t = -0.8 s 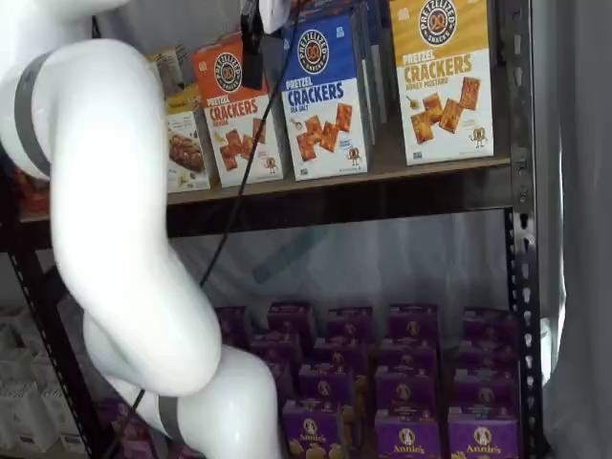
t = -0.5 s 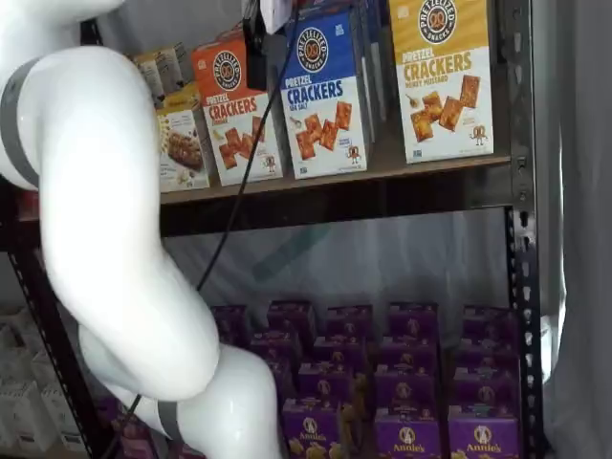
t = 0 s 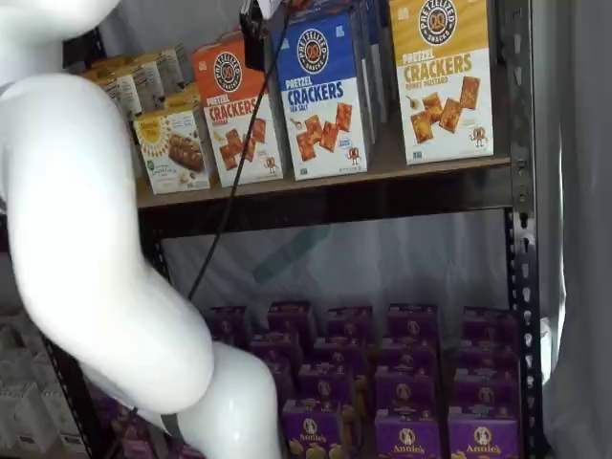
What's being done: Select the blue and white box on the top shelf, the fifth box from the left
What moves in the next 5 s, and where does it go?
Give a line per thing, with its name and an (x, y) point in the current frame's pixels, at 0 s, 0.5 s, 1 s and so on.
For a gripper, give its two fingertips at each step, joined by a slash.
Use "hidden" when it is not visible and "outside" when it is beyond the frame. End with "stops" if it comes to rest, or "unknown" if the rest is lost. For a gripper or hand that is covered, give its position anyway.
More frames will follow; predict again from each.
blue and white pretzel cracker box: (322, 98) (322, 98) (322, 98) (322, 98) (322, 98) (321, 99) (320, 100) (319, 100) (318, 100) (318, 101) (309, 107)
robot gripper: (254, 69)/(271, 70) (273, 50)/(285, 51) (288, 41)/(297, 43) (298, 50)/(307, 51) (303, 58)/(312, 58) (304, 65)/(313, 63) (305, 72)/(313, 68) (307, 75)/(314, 70) (307, 74)/(314, 70) (304, 74)/(312, 70) (295, 78)/(304, 75)

